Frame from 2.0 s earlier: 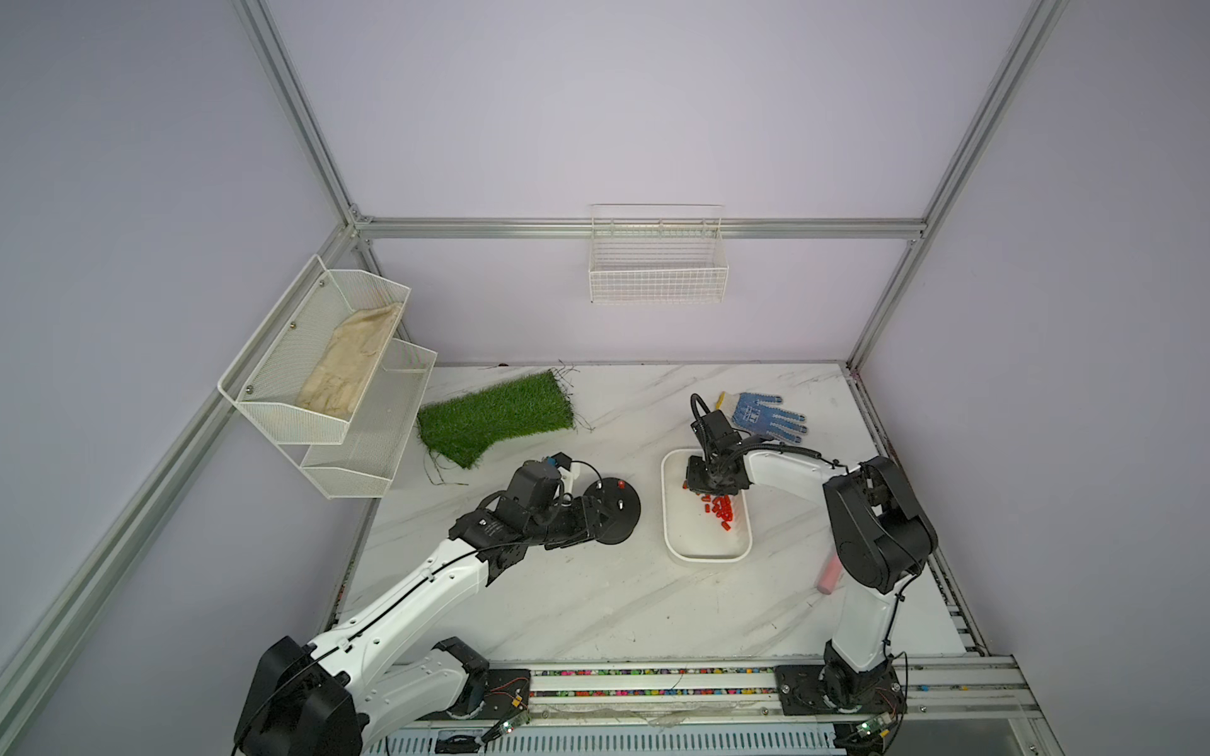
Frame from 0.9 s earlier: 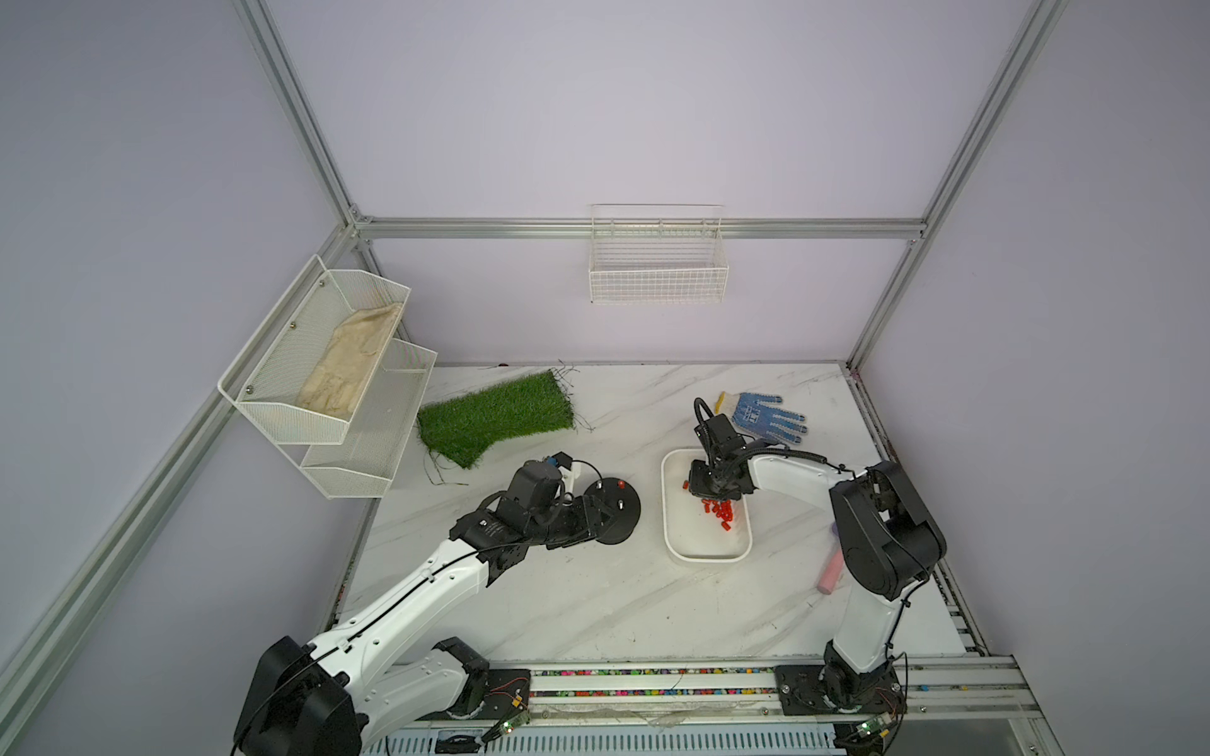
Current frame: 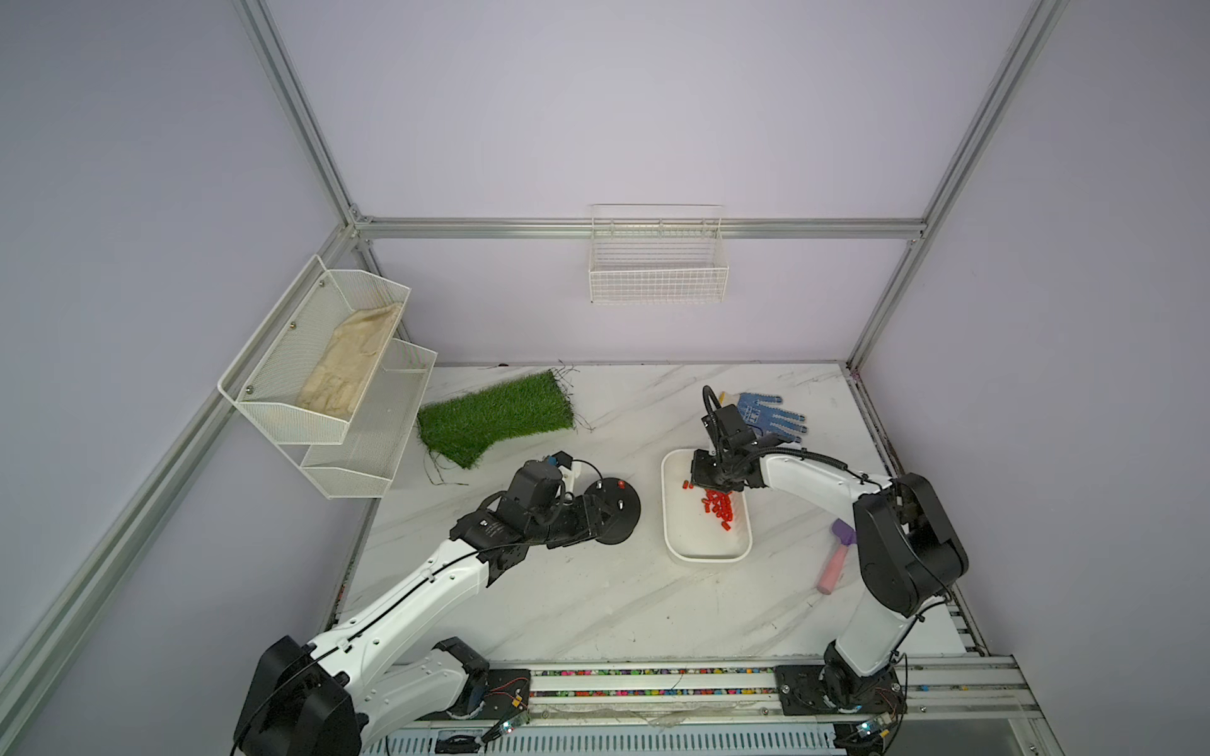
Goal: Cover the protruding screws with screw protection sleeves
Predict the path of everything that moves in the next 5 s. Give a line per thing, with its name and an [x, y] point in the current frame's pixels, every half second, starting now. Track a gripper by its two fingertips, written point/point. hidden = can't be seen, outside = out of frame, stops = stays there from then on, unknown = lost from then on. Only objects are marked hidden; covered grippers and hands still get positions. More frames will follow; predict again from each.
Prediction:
small red sleeve: hidden hidden [680, 418] [673, 417] [673, 416] [673, 415] [670, 417] [656, 433] [648, 448] stops
robot's left gripper: [599, 522]/[617, 516] [611, 493]/[629, 487] [653, 432]/[661, 426] [662, 415]/[667, 413] [667, 418]/[671, 416] [671, 417]/[672, 416] [671, 416]/[672, 416] [651, 437]/[652, 437] [644, 449]/[645, 449] stops
robot's right gripper: [698, 476]/[703, 477] [694, 443]/[698, 444] [682, 411]/[685, 411] [674, 412]/[675, 412] [673, 410]/[674, 411] [673, 409]/[674, 410] [672, 409]/[674, 409] [695, 391]/[697, 392] [673, 432]/[676, 432] [650, 451]/[652, 450] [649, 451]/[651, 451]

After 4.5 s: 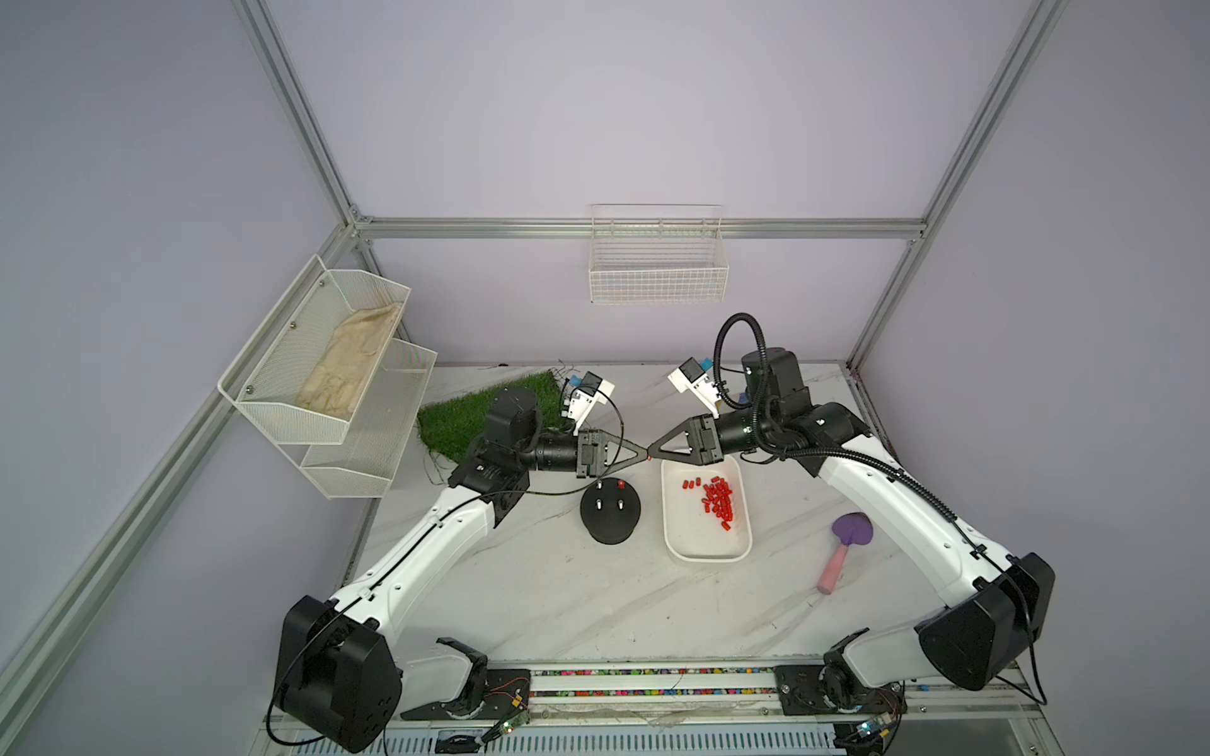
small red sleeve: [647, 454] [647, 454] [648, 455] [648, 452] [643, 465] [630, 490] [625, 499] stops
robot's left gripper: [645, 454]/[646, 454] [646, 454]/[646, 454] [646, 454]/[646, 454] [641, 451]/[644, 452] [589, 442]/[599, 441] [554, 490]/[571, 481] [551, 501]/[569, 490] stops
robot's right gripper: [650, 451]/[652, 450] [649, 451]/[651, 451] [649, 449]/[650, 448] [649, 446]/[650, 446] [645, 455]/[647, 454] [628, 483]/[630, 482] [623, 494]/[625, 493] stops

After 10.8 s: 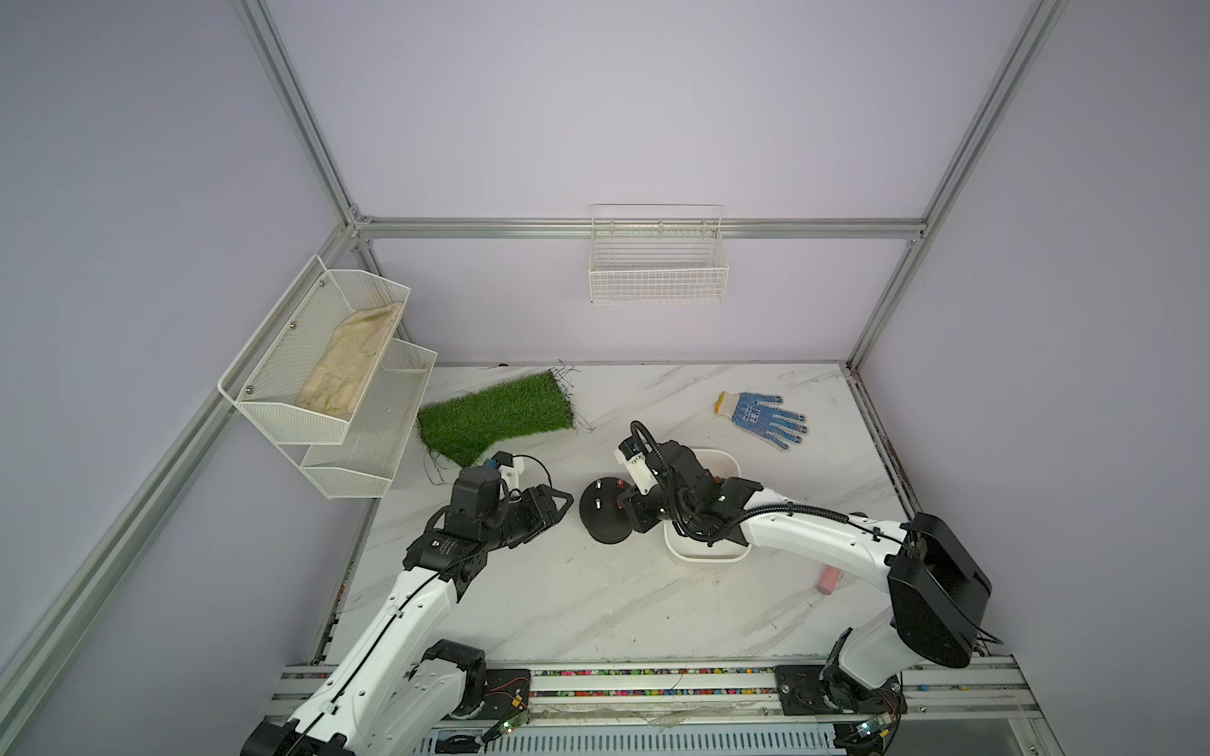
robot's left gripper: [555, 510]/[572, 499] [555, 510]/[572, 498] [555, 504]/[576, 489] [561, 474]/[587, 458] [576, 474]/[597, 460] [582, 476]/[601, 462] [578, 478]/[596, 465] [571, 484]/[589, 471] [564, 487]/[582, 473] [560, 470]/[578, 455] [584, 469]/[600, 456]
robot's right gripper: [619, 502]/[621, 500] [621, 502]/[625, 499] [616, 497]/[633, 487] [630, 532]/[653, 522] [621, 538]/[642, 530] [619, 528]/[639, 521] [614, 514]/[634, 510] [618, 507]/[639, 504] [626, 498]/[648, 495] [618, 507]/[639, 501] [605, 533]/[625, 527]

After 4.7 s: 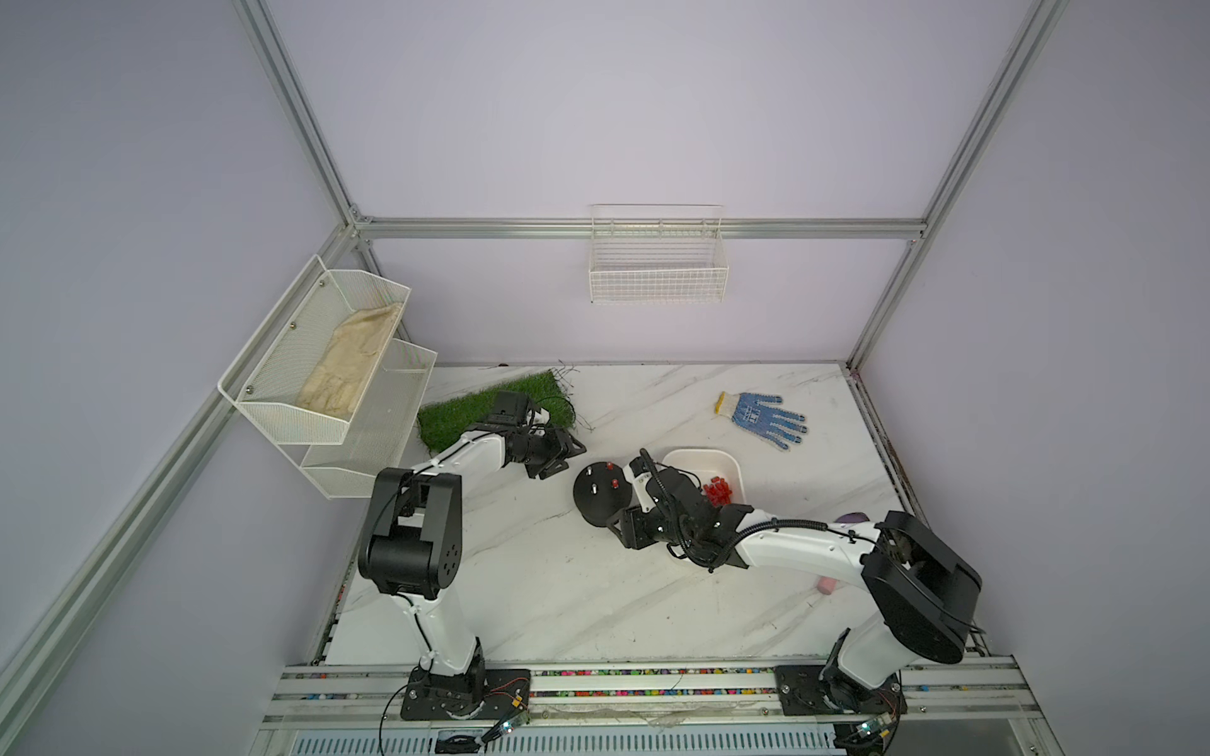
robot's left gripper: [570, 464]/[586, 449] [589, 470]/[604, 457] [583, 474]/[598, 463] [578, 486]/[593, 473] [577, 506]/[592, 493] [575, 523]/[590, 509] [560, 518]/[580, 501] [597, 486]/[621, 476] [613, 490]/[639, 482] stops
robot's right gripper: [608, 523]/[628, 517] [605, 530]/[625, 525] [611, 521]/[631, 518] [623, 516]/[644, 514] [635, 505]/[656, 504] [632, 492]/[655, 491] [639, 475]/[662, 473] [701, 462]/[719, 465] [710, 485]/[722, 487] [710, 490]/[721, 492] [713, 499]/[722, 500]

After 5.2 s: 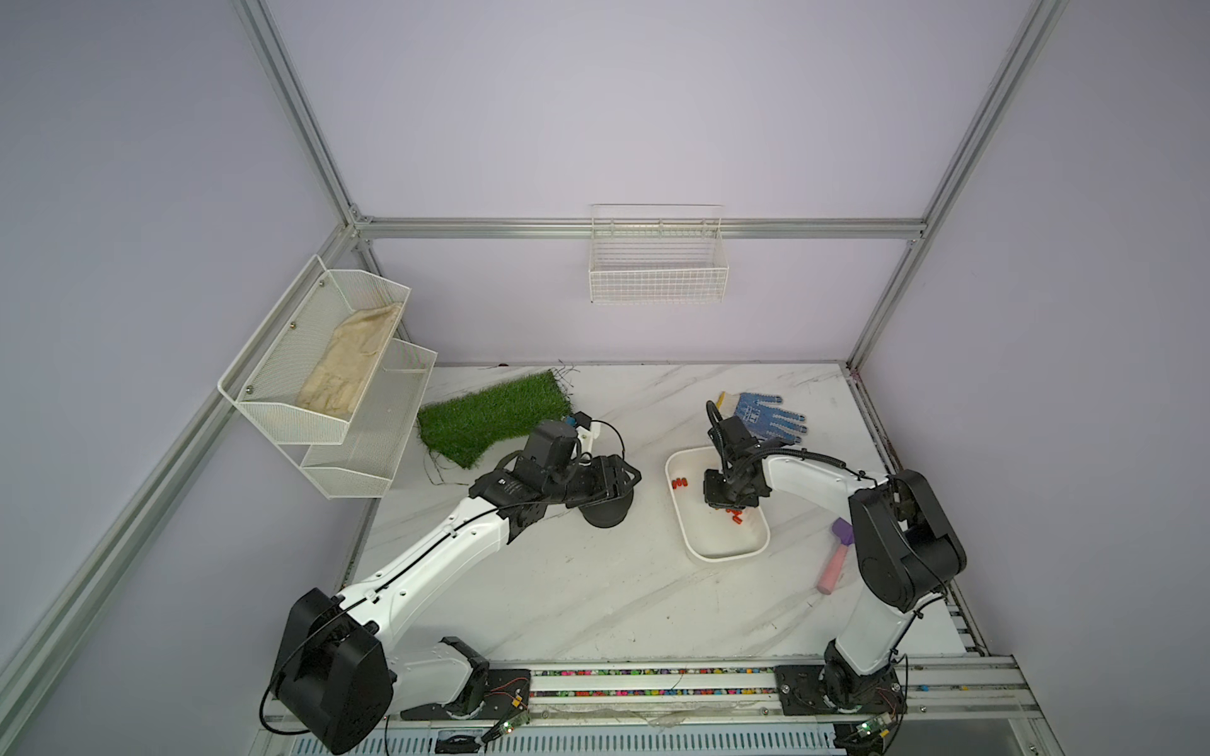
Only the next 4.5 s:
robot's left gripper: [615, 484]/[640, 476] [615, 483]/[640, 476] [615, 485]/[640, 477] [614, 482]/[638, 474] [625, 461]/[642, 454] [663, 437]/[672, 434] [673, 428]/[681, 427] stops
robot's right gripper: [712, 501]/[722, 501] [711, 502]/[721, 502] [712, 502]/[719, 502] [712, 480]/[718, 481] [702, 439]/[707, 441] [692, 413]/[694, 414] [679, 419]/[680, 421] stops

